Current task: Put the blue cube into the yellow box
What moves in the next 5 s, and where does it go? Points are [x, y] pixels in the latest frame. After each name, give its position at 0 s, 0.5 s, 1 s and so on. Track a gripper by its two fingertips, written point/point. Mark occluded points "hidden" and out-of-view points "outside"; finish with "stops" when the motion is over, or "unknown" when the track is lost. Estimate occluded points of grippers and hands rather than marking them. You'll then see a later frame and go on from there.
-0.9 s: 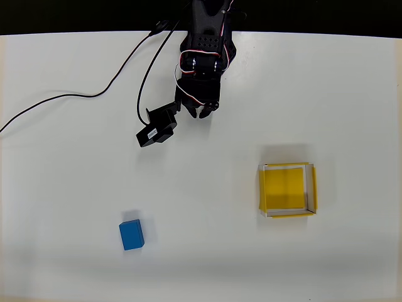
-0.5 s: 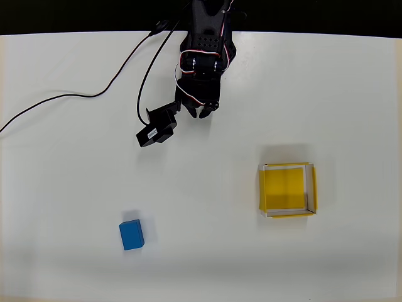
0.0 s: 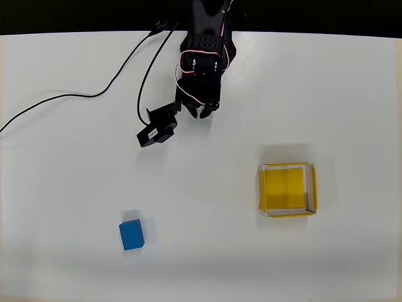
blue cube: [132, 235] [132, 235] [132, 235] [132, 235] [132, 235] [132, 235] [131, 235] [125, 235] [124, 240] [176, 259] [256, 237]
gripper: [196, 117]/[196, 117] [176, 138]/[192, 142] [127, 176]/[149, 189] [94, 210]/[126, 231] [102, 233]/[136, 251] [113, 230]/[145, 246] [112, 232]/[142, 247] [115, 234]/[130, 240] [114, 236]/[128, 242] [155, 270]/[175, 274] [253, 252]/[275, 247]

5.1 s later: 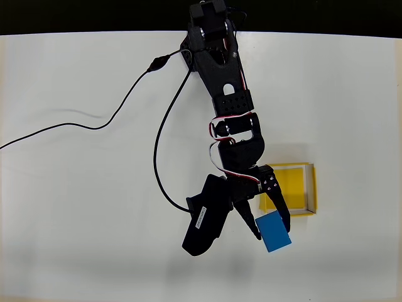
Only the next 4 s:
blue cube: [273, 231] [279, 207] [286, 201] [292, 194] [290, 187] [290, 179] stops
gripper: [261, 243]/[283, 238] [269, 211]/[288, 207] [277, 202]/[295, 199] [281, 194]/[298, 192] [280, 193]/[304, 189] [272, 224]/[281, 222] [222, 189]/[222, 189] [209, 152]/[209, 152] [202, 124]/[202, 124]

